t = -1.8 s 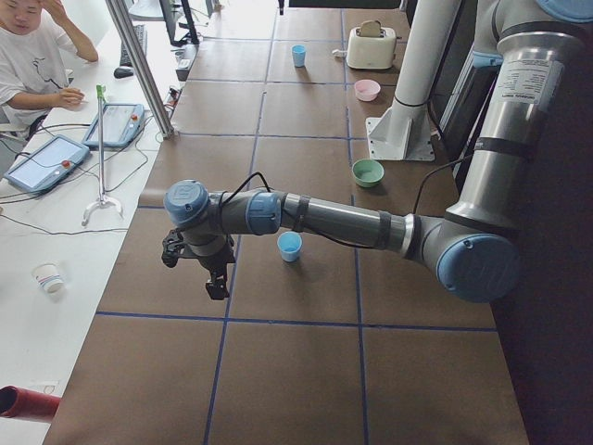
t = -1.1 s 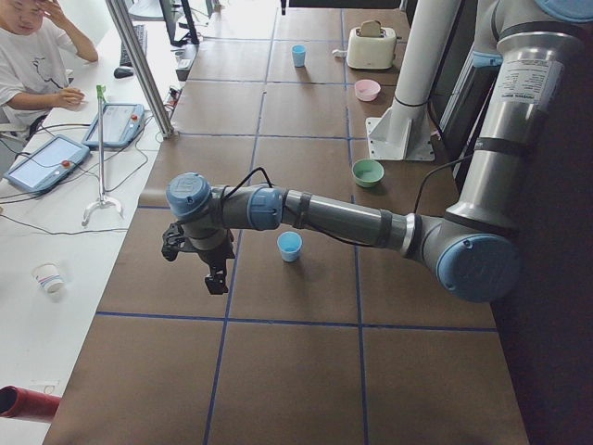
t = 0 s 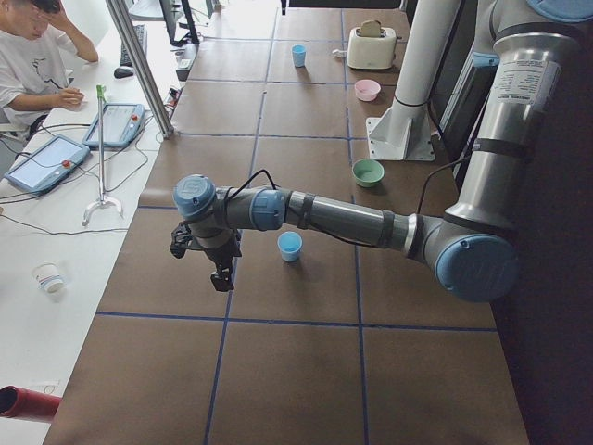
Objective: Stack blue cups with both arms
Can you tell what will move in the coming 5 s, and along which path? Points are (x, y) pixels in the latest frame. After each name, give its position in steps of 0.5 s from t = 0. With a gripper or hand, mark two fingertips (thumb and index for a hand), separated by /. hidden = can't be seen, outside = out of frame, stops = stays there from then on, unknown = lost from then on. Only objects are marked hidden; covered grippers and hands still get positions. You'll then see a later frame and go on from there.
light blue cup: (290, 247) (290, 247) (290, 247) (290, 247) (290, 247) (290, 247) (290, 247) (288, 228) (285, 189) (281, 150) (281, 126)
hand on the right: (43, 18)/(34, 9) (44, 17)/(36, 8) (45, 16)/(39, 7) (49, 13)/(43, 5) (52, 11)/(48, 3) (50, 13)/(44, 5) (48, 16)/(41, 7) (47, 16)/(38, 7) stops
robot's left gripper: (232, 288)/(239, 258) (239, 271)/(247, 243) (271, 258)/(275, 232) (282, 259)/(283, 235) (285, 263)/(286, 239) (287, 270)/(288, 246) (289, 269)/(290, 251) (292, 242)/(292, 241) (276, 164)/(276, 164) (277, 132)/(277, 131) (285, 132)/(285, 131)

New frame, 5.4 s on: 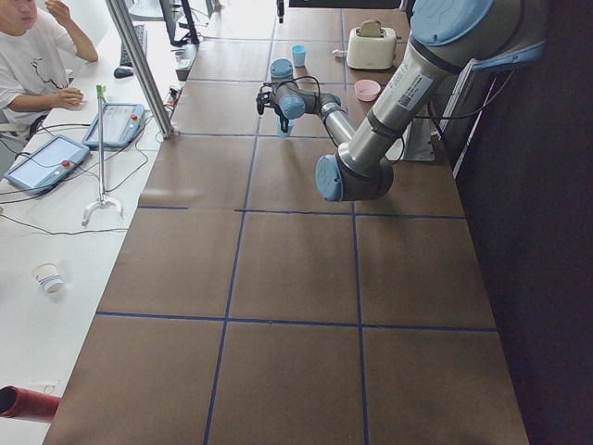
hand on the right: (49, 11)/(45, 3) (47, 13)/(41, 4) stops
robot's left gripper: (286, 132)/(286, 132) (287, 134)/(287, 131) (283, 130)/(284, 114) (279, 133)/(280, 116) (280, 134)/(280, 116) (280, 134)/(281, 116) (282, 134)/(283, 116) (274, 132)/(275, 112) (270, 147)/(271, 127) (270, 152)/(272, 132) (270, 152)/(272, 132)
robot's right gripper: (281, 24)/(279, 17) (282, 26)/(280, 19) (288, 36)/(287, 29) (300, 44)/(299, 37) (302, 50)/(301, 42) (302, 54)/(302, 46) (300, 54)/(300, 53) (290, 55)/(290, 55) (283, 78)/(283, 78) (283, 99)/(283, 99) (282, 104)/(282, 104)

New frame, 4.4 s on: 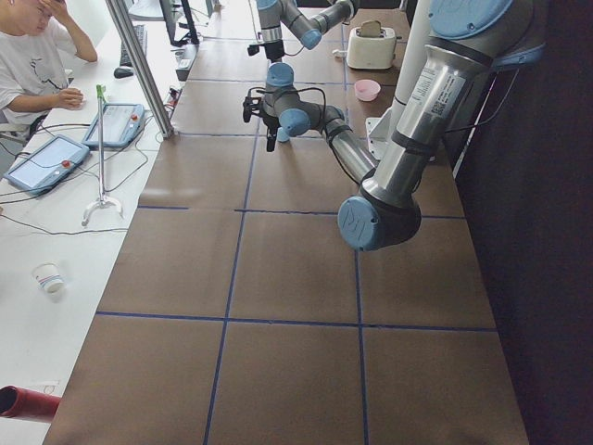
hand on the left: (78, 91)/(82, 96) (78, 91)/(82, 96) (78, 91)/(82, 96) (78, 91)/(82, 96) (77, 90)/(82, 95) (59, 69)/(58, 68) (40, 47)/(34, 41) (22, 26)/(10, 13) (25, 40)/(16, 30) (29, 56)/(25, 51) outside
hand on the right: (45, 11)/(40, 2) (45, 12)/(38, 2) (45, 12)/(37, 3) (45, 10)/(39, 2) (45, 9)/(40, 1) (44, 10)/(38, 2) (44, 12)/(37, 2) (43, 13)/(35, 3) (50, 20)/(47, 11) (59, 27)/(60, 21) (81, 33)/(85, 27)
robot's left gripper: (270, 152)/(272, 132) (270, 152)/(272, 132) (271, 152)/(273, 132) (271, 152)/(273, 132) (271, 151)/(272, 131) (263, 160)/(267, 140) (233, 211)/(245, 189) (213, 279)/(230, 251) (223, 296)/(235, 265) (228, 299)/(239, 267) (230, 302)/(240, 270)
robot's right gripper: (282, 96)/(283, 96) (282, 103)/(282, 103) (282, 106)/(283, 105) (284, 107)/(284, 107) (285, 109)/(287, 107) (275, 90)/(281, 84) (270, 52)/(273, 46) (281, 25)/(281, 18) (286, 19)/(286, 12) stops

